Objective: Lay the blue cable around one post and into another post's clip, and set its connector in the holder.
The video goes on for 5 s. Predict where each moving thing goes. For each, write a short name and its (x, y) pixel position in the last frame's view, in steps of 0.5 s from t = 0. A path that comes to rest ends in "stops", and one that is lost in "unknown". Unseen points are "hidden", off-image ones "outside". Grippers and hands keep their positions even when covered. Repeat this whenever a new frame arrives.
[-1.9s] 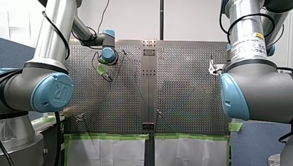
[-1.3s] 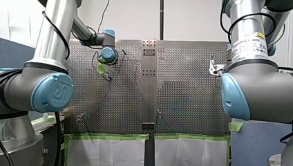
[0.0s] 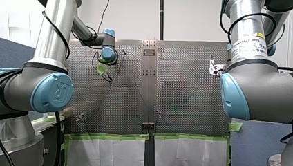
robot's left gripper: (114, 62) (116, 59) (117, 61) (115, 62) (112, 58) (115, 44) (115, 36) stops

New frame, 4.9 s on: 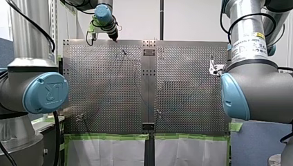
robot's left gripper: (116, 37) (116, 37) (116, 37) (116, 38) (123, 46) (131, 64) (131, 82) (128, 89) (124, 95) (120, 102) (116, 106)

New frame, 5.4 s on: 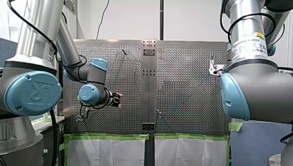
robot's left gripper: (119, 101) (119, 95) (120, 89) stops

